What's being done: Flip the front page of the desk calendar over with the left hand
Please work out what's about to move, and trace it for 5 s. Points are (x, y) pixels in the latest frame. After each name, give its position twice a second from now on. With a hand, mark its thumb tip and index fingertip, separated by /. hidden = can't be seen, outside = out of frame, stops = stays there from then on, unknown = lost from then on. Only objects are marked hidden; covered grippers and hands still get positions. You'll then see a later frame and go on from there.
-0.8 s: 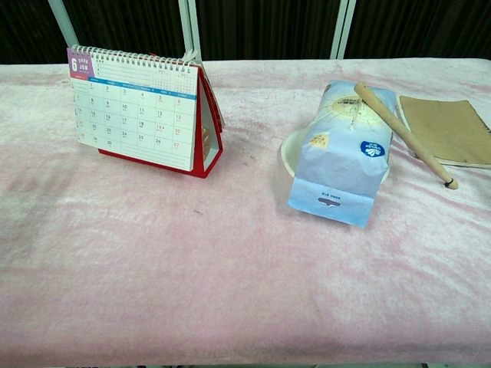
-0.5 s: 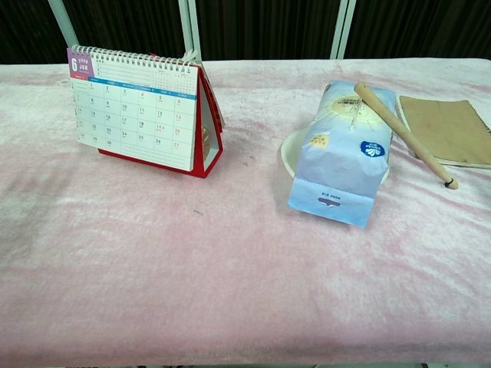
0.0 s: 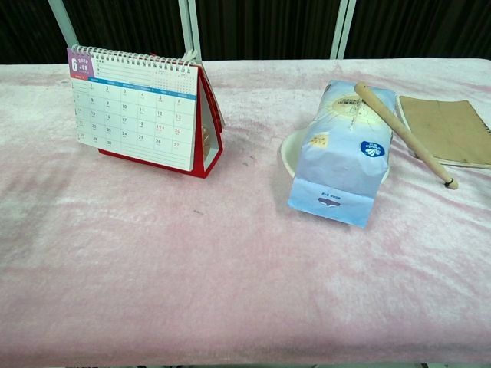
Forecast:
white June calendar page: (134, 107) (134, 107) (134, 107) (134, 107) (134, 107) (134, 108) (133, 109) (132, 108) (130, 102) (128, 79) (129, 42)
robot hand: outside outside outside (38, 181)/(37, 124) (61, 191)/(60, 136) (77, 196)/(77, 141) (86, 197)/(85, 141) (95, 196)/(94, 138) (109, 196)/(108, 136) (125, 188)/(128, 127) (141, 141)/(151, 73)

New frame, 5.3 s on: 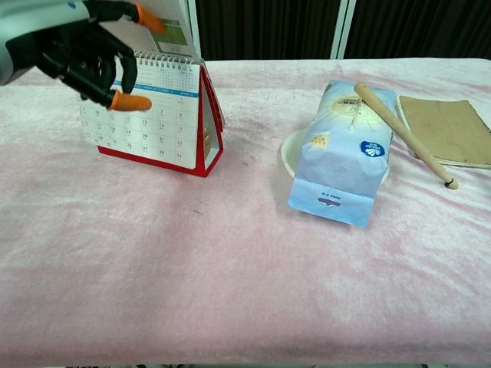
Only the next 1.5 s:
white June calendar page: (132, 19) (152, 16) (163, 60) (158, 54)
robot hand: (150, 104)/(163, 31) (158, 88)/(176, 2) (133, 117)/(162, 47) (130, 100)/(160, 28)

